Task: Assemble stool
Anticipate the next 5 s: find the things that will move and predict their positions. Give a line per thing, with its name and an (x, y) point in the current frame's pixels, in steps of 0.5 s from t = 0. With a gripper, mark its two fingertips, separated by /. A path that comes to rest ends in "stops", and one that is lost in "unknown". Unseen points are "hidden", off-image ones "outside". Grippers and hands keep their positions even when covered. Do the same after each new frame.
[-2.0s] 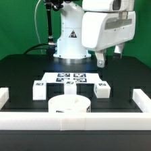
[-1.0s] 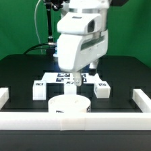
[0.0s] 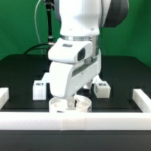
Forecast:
round white stool seat: (70, 106) (70, 106) (74, 106) (78, 106) (81, 106) (100, 106) (118, 106) (123, 107) (122, 107) stops
gripper: (73, 106)/(84, 96) (73, 108)/(84, 98) (78, 103)/(80, 102) (79, 103)/(79, 102) (87, 102)/(88, 102) (109, 102)/(110, 101) (124, 102)/(125, 102) (129, 102)/(129, 101) (126, 105)/(131, 98) (124, 96)/(133, 87) (108, 85)/(118, 78)

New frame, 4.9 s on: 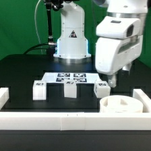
white stool leg with tags: (102, 88) (102, 88) (102, 88) (102, 88) (102, 88) (102, 88) (102, 88) (102, 88) (102, 88) (103, 88) (105, 80)
gripper: (113, 85)/(123, 78) (104, 86)/(115, 79) (93, 86)/(114, 82) (94, 85)/(118, 84) (92, 88)/(116, 87) (91, 85)/(115, 85) (90, 83)/(113, 84) (89, 87)/(112, 88) (94, 89)/(116, 89) (99, 89)/(110, 89) (100, 79)/(112, 79)

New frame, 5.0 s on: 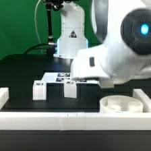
white stool leg with tags: (105, 80) (109, 78) (115, 64) (119, 71) (133, 70) (143, 77) (139, 81) (138, 84) (138, 85) (138, 87) (138, 88)
gripper: (100, 79)/(112, 79) (103, 77)/(115, 76) (108, 63)/(122, 62) (111, 66)/(126, 65) (128, 62)/(143, 60) (135, 69)/(150, 67) (131, 74)/(145, 73) (130, 76)/(144, 75) (131, 80)/(145, 79) (131, 80)/(145, 78) (125, 79)/(150, 77)

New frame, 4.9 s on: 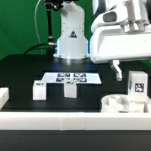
gripper: (126, 80)/(150, 77) (122, 72)/(149, 70) (122, 73)/(149, 70) (124, 72)/outside (129, 69)/outside (132, 69)/outside (127, 77)/outside (126, 79)/outside (126, 79)/outside (133, 79)/(148, 79) (133, 79)/(148, 79)

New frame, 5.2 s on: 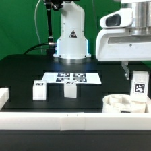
gripper: (133, 79)/(149, 79) (136, 78)/(149, 80) (138, 78)/(149, 81) (141, 77)/(148, 81) (141, 73)/outside (137, 73)/outside (134, 72)/outside (133, 74)/outside (136, 74)/outside (139, 76)/outside (142, 76)/(147, 70)

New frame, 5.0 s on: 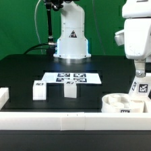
white stool leg with tags: (141, 88) (141, 88) (141, 88) (141, 88) (141, 89) (139, 89) (140, 90) (138, 90) (137, 90) (137, 90) (136, 90)
gripper: (142, 76)/(147, 70) (145, 78)/(140, 73) (141, 82)/(136, 77) (140, 81)/(137, 78) (139, 81)/(138, 78) (133, 81)/(139, 79) (131, 81)/(143, 79) (130, 81)/(145, 80) (130, 80)/(145, 80) (135, 79)/(147, 81) (137, 80)/(145, 82)

